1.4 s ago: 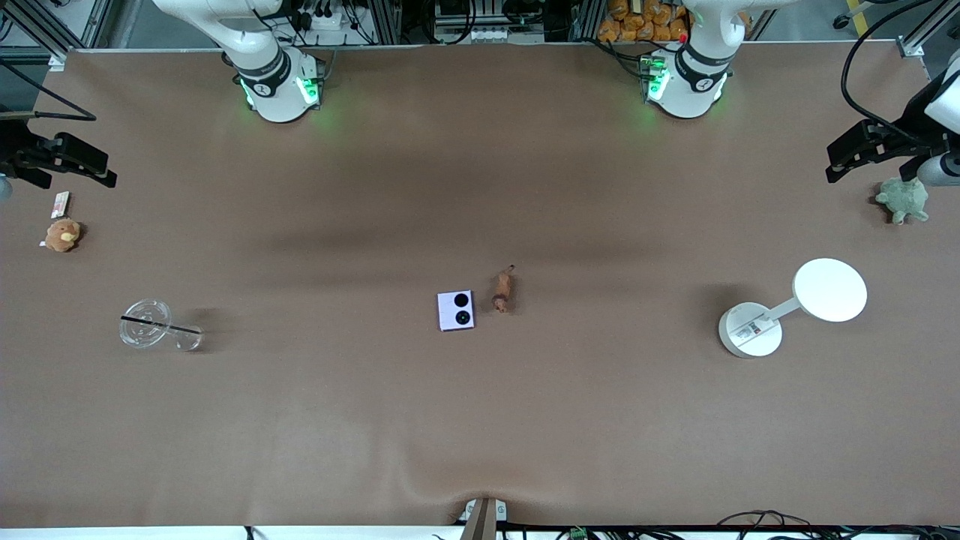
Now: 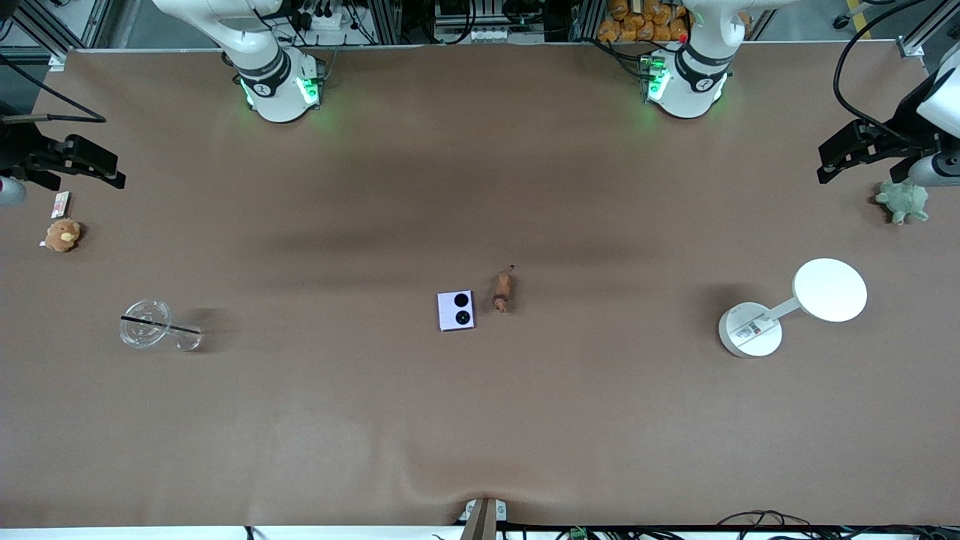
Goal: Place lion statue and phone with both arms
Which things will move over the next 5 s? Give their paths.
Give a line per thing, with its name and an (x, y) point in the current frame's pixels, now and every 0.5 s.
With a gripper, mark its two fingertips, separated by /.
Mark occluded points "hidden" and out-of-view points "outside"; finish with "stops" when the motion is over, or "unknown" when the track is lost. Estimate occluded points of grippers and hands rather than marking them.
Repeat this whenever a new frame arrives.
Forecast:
brown lion statue: (502, 289) (502, 289) (502, 289) (502, 289) hidden hidden hidden hidden hidden (715, 322) (708, 323)
robot's left gripper: (822, 181)/(889, 179) (760, 206)/(822, 204) (646, 256)/(699, 249) (538, 294)/(585, 286) (495, 300)/(538, 295) (480, 302)/(520, 298) (499, 311)/(514, 309) (565, 326)/(583, 325) (663, 334)/(681, 337) (696, 336)/(713, 340) (697, 341)/(713, 344)
robot's right gripper: (63, 185)/(122, 183) (67, 186)/(126, 184) (76, 189)/(135, 185) (100, 198)/(157, 192) (134, 212)/(188, 209) (170, 229)/(221, 229) (254, 269)/(301, 270) (354, 306)/(397, 301) (426, 317)/(466, 307) (432, 317)/(470, 309) (436, 317)/(473, 310)

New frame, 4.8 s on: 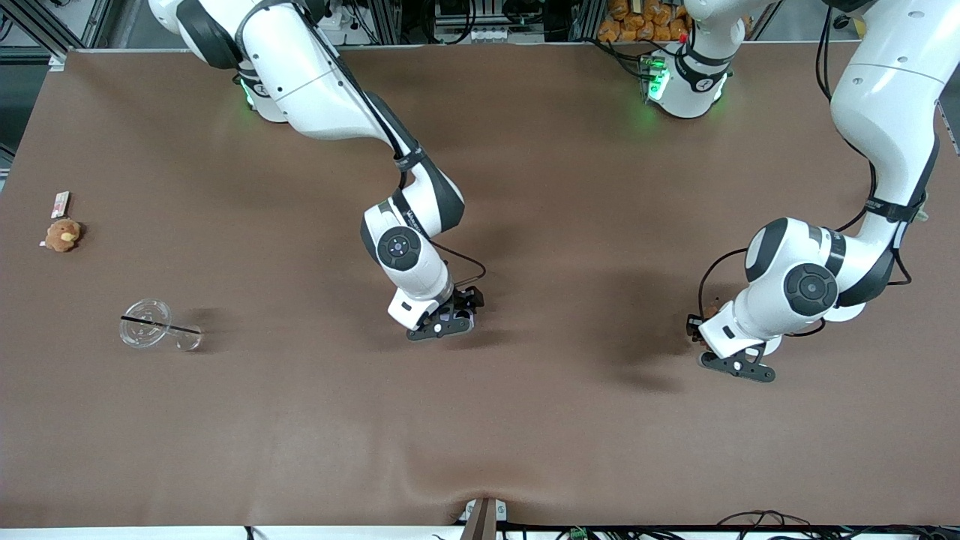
lavender folded phone: (456, 310) (456, 310) (447, 315) (388, 328) (279, 334) (228, 334) (237, 334) stops
robot's left gripper: (696, 340)/(712, 344) (696, 342)/(712, 345) (693, 342)/(715, 344) (703, 344)/(751, 345) (748, 335)/(806, 332) (778, 303)/(843, 295) (796, 264)/(864, 255) (828, 221)/(897, 215) (831, 192)/(900, 186) (811, 168)/(875, 163) (811, 166)/(875, 162)
robot's right gripper: (435, 318)/(473, 310) (435, 316)/(473, 310) (440, 322)/(472, 317) (365, 330)/(402, 330) (246, 339)/(282, 342) (211, 339)/(245, 339) (210, 343)/(250, 342) (170, 340)/(216, 338) (70, 259)/(130, 252) (68, 188)/(128, 186) (67, 188)/(127, 187)

